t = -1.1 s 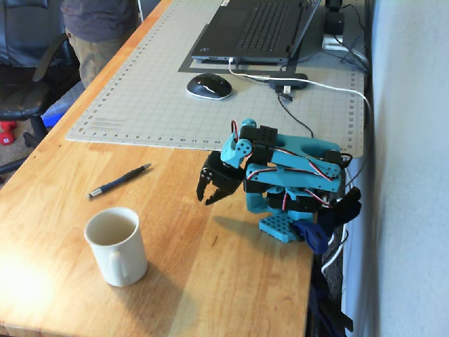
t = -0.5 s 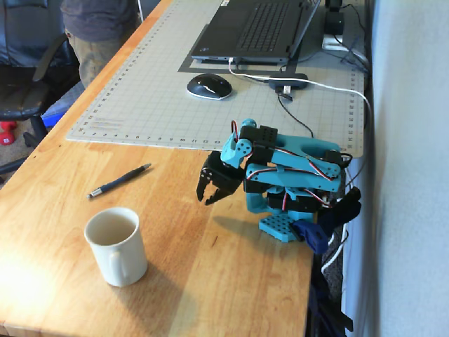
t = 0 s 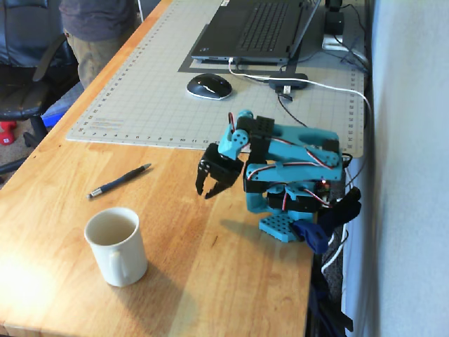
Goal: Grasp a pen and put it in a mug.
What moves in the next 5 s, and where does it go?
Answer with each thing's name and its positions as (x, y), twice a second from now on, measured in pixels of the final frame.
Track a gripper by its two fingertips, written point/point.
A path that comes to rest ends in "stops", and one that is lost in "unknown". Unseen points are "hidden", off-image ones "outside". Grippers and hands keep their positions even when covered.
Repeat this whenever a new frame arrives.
blue and black pen: (119, 180) (119, 180) (119, 180) (119, 180) (119, 180) (119, 180) (119, 183) (96, 173) (65, 162) (25, 162) (36, 166)
gripper: (203, 197)/(200, 196) (172, 173)/(169, 170) (145, 173)/(136, 154) (130, 178)/(127, 159) (123, 185)/(120, 166) (123, 188)/(120, 170) (122, 188)/(121, 185) (111, 171)/(111, 168) (58, 167)/(59, 164) (15, 162)/(15, 158) (32, 167)/(32, 164)

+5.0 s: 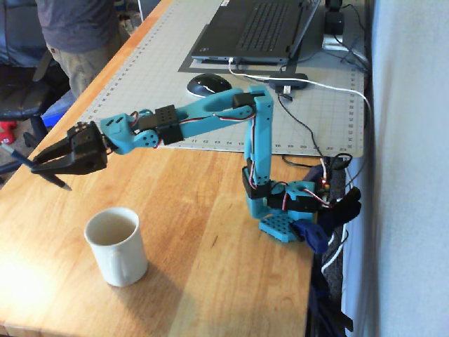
blue and black pen: (36, 166) (63, 195) (81, 220) (98, 237) (107, 245) (108, 246) (108, 244) stops
gripper: (32, 167)/(32, 164) (65, 201)/(64, 197) (87, 229)/(86, 226) (93, 227)/(91, 223) (106, 216)/(97, 194) (114, 187)/(111, 175) (147, 183)/(142, 175) (193, 189)/(185, 184) (200, 201)/(193, 196) (200, 204)/(196, 202) (205, 205)/(201, 203)

